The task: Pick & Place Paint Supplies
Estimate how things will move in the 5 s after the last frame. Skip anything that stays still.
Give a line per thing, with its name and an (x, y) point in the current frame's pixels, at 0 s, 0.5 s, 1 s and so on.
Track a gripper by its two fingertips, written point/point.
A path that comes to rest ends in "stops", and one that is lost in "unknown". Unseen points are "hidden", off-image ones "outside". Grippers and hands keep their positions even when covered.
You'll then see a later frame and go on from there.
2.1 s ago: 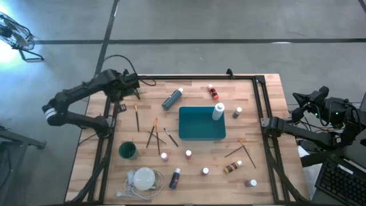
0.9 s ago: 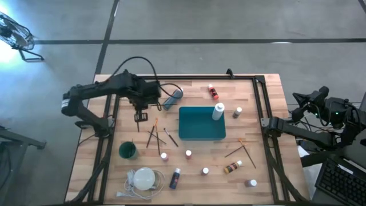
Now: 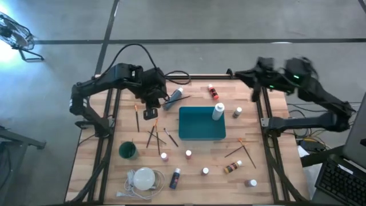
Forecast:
black paintbrush with orange tip: (176, 100) (178, 89) (176, 95) (175, 97) (176, 97) (176, 97) (176, 97) (176, 97) (176, 97) (176, 97) (181, 92)
robot's left gripper: (159, 106)/(159, 106) (172, 95)/(172, 95) (157, 104)/(157, 104) (157, 104)/(157, 104) (158, 104)/(158, 104) (160, 105)/(160, 105) (160, 104)/(160, 105) (160, 105)/(160, 105) (160, 105)/(160, 105) (160, 105)/(160, 105) (158, 98)/(159, 102)
robot's right gripper: (233, 72)/(233, 72) (215, 65)/(215, 65) (199, 78)/(200, 75) (187, 92)/(187, 86) (186, 94)/(186, 89) (184, 98)/(184, 92) (185, 97)/(185, 94) (184, 97)/(184, 95) (184, 97)/(184, 94) (183, 96)/(183, 95) (189, 94)/(189, 93)

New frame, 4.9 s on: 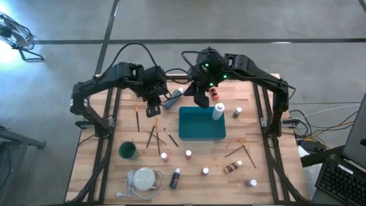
black paintbrush with orange tip: (177, 97) (199, 74) (201, 48) (182, 52) (174, 60) (173, 60) (173, 61) (175, 62) (170, 64) (161, 64) (159, 58)
robot's left gripper: (160, 102)/(160, 104) (166, 81)/(168, 88) (171, 52)/(173, 61) (175, 54)/(174, 64) (172, 51)/(172, 62) (169, 50)/(169, 61) (168, 53)/(167, 59) (170, 56)/(170, 57) (164, 57)/(165, 57) (155, 56)/(155, 56) (153, 50)/(153, 50)
robot's right gripper: (186, 95)/(186, 95) (210, 76)/(210, 76) (218, 49)/(218, 49) (195, 61)/(195, 61) (194, 65)/(194, 65) (193, 66)/(193, 66) (193, 67)/(193, 67) (193, 68)/(193, 67) (223, 53)/(224, 43) (263, 22)/(271, 16) (266, 21)/(272, 17)

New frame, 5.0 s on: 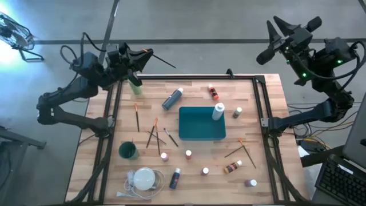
black paintbrush with orange tip: (159, 58) (148, 45) (148, 52) (146, 63) (136, 78) (137, 92) (134, 108) (131, 125) (128, 135) (127, 142) (128, 142)
robot's left gripper: (153, 50)/(153, 50) (141, 36)/(141, 36) (145, 40)/(146, 41) (146, 56)/(147, 57) (136, 70)/(136, 71) (141, 88)/(141, 89) (135, 100)/(135, 101) (130, 116)/(131, 117) (129, 128)/(129, 128) (128, 137)/(128, 137) (129, 135)/(129, 136)
robot's right gripper: (266, 21)/(272, 17) (253, 24)/(255, 22) (224, 34)/(228, 31) (190, 55)/(193, 50) (199, 74)/(200, 67) (202, 61)/(208, 58) (211, 58)/(216, 55) (224, 52)/(226, 50) (229, 58)/(230, 57) (228, 59)/(231, 57) (225, 62)/(230, 58)

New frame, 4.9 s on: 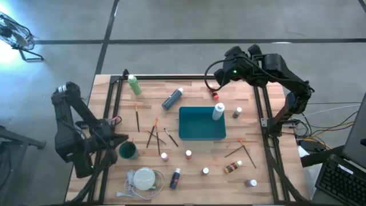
robot's left gripper: (128, 136)/(129, 137) (129, 135)/(130, 136) (131, 139)/(131, 139) (132, 141)/(132, 141) (132, 143)/(132, 143) (130, 143)/(132, 148) (129, 136)/(130, 141) (122, 111)/(124, 117) (126, 110)/(127, 117) (140, 114)/(139, 119) (141, 118)/(140, 123)
robot's right gripper: (226, 61)/(231, 58) (223, 63)/(230, 59) (222, 64)/(230, 59) (222, 65)/(230, 58) (221, 65)/(231, 58) (220, 66)/(232, 57) (219, 66)/(232, 56) (214, 64)/(229, 55) (214, 66)/(228, 56) (213, 69)/(225, 59) (215, 72)/(224, 63)

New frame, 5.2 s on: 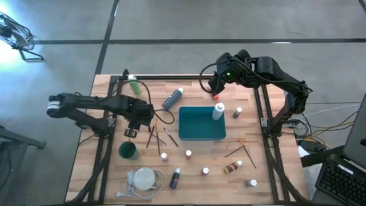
robot's left gripper: (141, 121)/(139, 126) (145, 126)/(144, 131) (145, 123)/(144, 128) (146, 115)/(144, 120) (147, 119)/(145, 123) (146, 125)/(143, 128) (147, 125)/(145, 129) (147, 127)/(145, 131) stops

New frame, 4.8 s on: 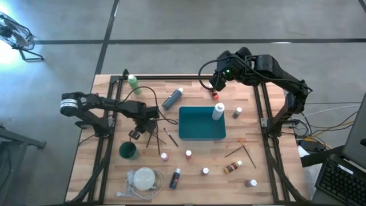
thin black paintbrush: (156, 137) (158, 134) (162, 123) (167, 111) (169, 104) (172, 103) (178, 99) (182, 98) (182, 99) (188, 99) (209, 88)
robot's left gripper: (147, 128)/(145, 131) (147, 129)/(147, 129) (148, 121)/(148, 121) (153, 108)/(153, 108) (153, 106)/(153, 106) (156, 104)/(156, 104) (163, 102)/(163, 102) (166, 100)/(166, 100) (166, 100)/(166, 100) (166, 99)/(165, 101) (161, 92)/(161, 98)
robot's right gripper: (216, 70)/(227, 60) (216, 70)/(228, 59) (215, 69)/(226, 58) (199, 75)/(207, 64) (188, 72)/(194, 61) (186, 97)/(189, 87) (186, 105)/(188, 96) (186, 102)/(187, 95) (187, 100)/(187, 98) (189, 100)/(189, 100) (219, 95)/(219, 94)

